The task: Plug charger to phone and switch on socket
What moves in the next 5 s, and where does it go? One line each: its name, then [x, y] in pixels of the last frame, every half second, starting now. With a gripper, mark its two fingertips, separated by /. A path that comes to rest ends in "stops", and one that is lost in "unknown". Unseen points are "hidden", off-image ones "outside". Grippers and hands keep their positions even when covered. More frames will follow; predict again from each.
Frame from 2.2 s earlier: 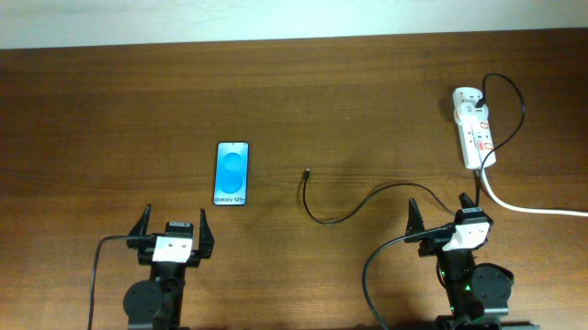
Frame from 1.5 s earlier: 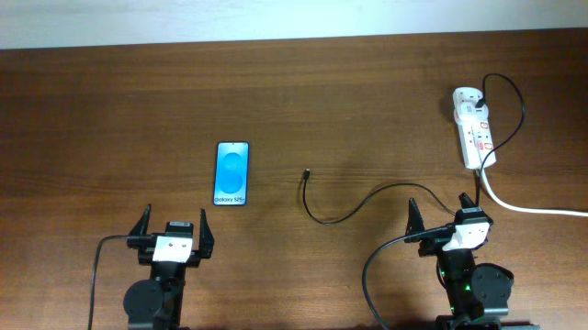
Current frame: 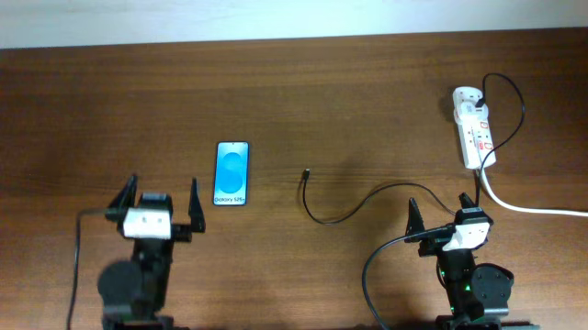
blue-screen Galaxy smartphone: [231, 173] [231, 173] [231, 173] [231, 173] [232, 168] [241, 150] [269, 145] [277, 137] [279, 132] [279, 147] [296, 154]
robot's left gripper: [135, 177]/[191, 179] [196, 120]/[236, 126] [222, 155]/[261, 153] [211, 173]/[250, 170] [215, 175]/[247, 174] [224, 150]/[255, 147] [264, 154]/[287, 134] [291, 136]/[299, 102] [277, 148]/[290, 117] [271, 160]/[287, 132] [294, 169]/[312, 142]
robot's right gripper: [412, 200]/[460, 195] [412, 200]/[460, 195] [412, 200]/[460, 195] [412, 200]/[460, 195] [412, 200]/[460, 195] [412, 200]/[460, 195] [412, 200]/[460, 195] [412, 200]/[460, 195] [407, 186]/[446, 182] [314, 150]/[334, 160] [308, 157]/[320, 163]

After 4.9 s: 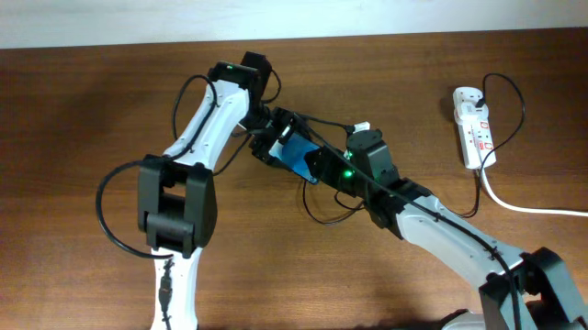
blue-screen Galaxy smartphone: [296, 154] [298, 153] [322, 152] [348, 110] [343, 85] [332, 73] [266, 66] [225, 64] [225, 64] [238, 65] [275, 72]
black charger cable: [421, 186] [421, 186] [421, 186] [421, 186] [421, 186] [421, 186] [421, 186] [421, 186] [421, 186] [406, 170] [399, 164]
robot's left gripper: [290, 167]/[308, 140] [295, 169]/[313, 142] [296, 145]/[314, 112] [313, 107]/[326, 79] [337, 78]/[347, 55] [339, 65]/[340, 64] [248, 57]/[248, 56] [226, 55]/[226, 54] [226, 55]/[226, 54] [244, 55]/[243, 54] [277, 61]/[277, 60]
robot's right gripper: [307, 155]/[321, 163] [311, 157]/[311, 157] [325, 152]/[326, 152] [377, 89]/[377, 89] [342, 89]/[342, 89] [339, 81]/[338, 89] [321, 132]/[341, 143] [307, 175]/[318, 179] [304, 181]/[309, 182] [284, 155]/[284, 155] [279, 137]/[280, 137]

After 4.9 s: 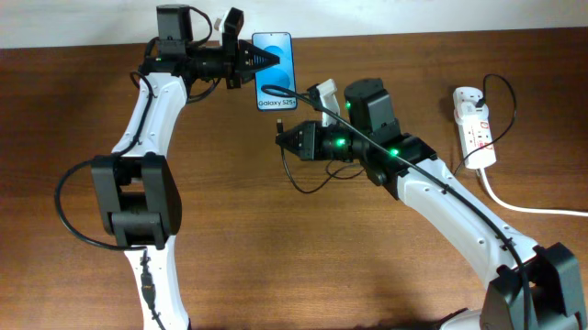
blue-screen Galaxy smartphone: [275, 72] [275, 72] [272, 68] [270, 66] [273, 67] [274, 67] [276, 67] [279, 67] [283, 64] [277, 69] [286, 151]
black charger cable: [400, 164] [398, 161] [397, 161] [396, 160] [396, 160] [396, 159] [396, 159] [397, 159] [400, 158] [397, 161] [393, 182]
robot's left gripper: [277, 61]/[277, 60] [278, 61]/[278, 60] [285, 61]/[285, 60] [273, 54]/[273, 54] [277, 56]/[277, 56] [279, 57]/[279, 56] [279, 57]/[279, 56] [281, 57]/[281, 57] [288, 55]/[288, 54] [281, 57]/[281, 57] [290, 143]/[290, 143]
robot's right gripper: [279, 140]/[279, 140] [278, 131]/[278, 131] [276, 130]/[276, 130] [273, 130]/[273, 130] [274, 128]/[274, 128] [274, 128]/[274, 128] [274, 127]/[274, 127] [277, 125]/[277, 125] [286, 121]/[286, 121] [293, 122]/[304, 124] [331, 133]/[349, 139]

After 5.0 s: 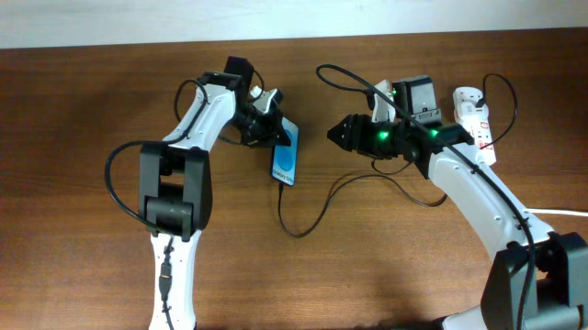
robot's left gripper: [290, 143]/[290, 143] [262, 150]/[285, 145] [146, 55]/[197, 47] stops
robot's right gripper: [331, 133]/[349, 139] [331, 134]/[351, 140] [512, 108]/[541, 136] [570, 114]/outside [492, 121]/[514, 146] [486, 120]/[512, 144] [483, 124]/[510, 148] [579, 62]/outside [469, 89]/[524, 100] [436, 172]/[493, 165] [416, 200]/[465, 194]

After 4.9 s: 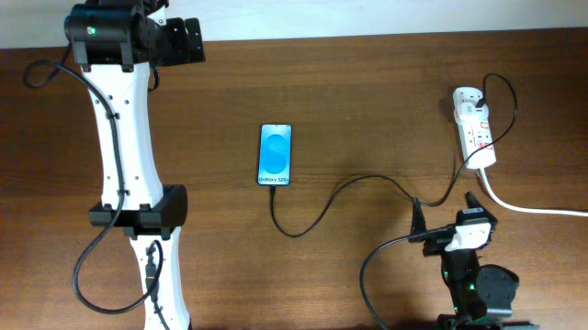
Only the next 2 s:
robot's left gripper: [144, 55]/[195, 47] [146, 57]/[198, 50] [127, 166]/[180, 157] [149, 210]/[199, 208] [149, 210]/[199, 208]

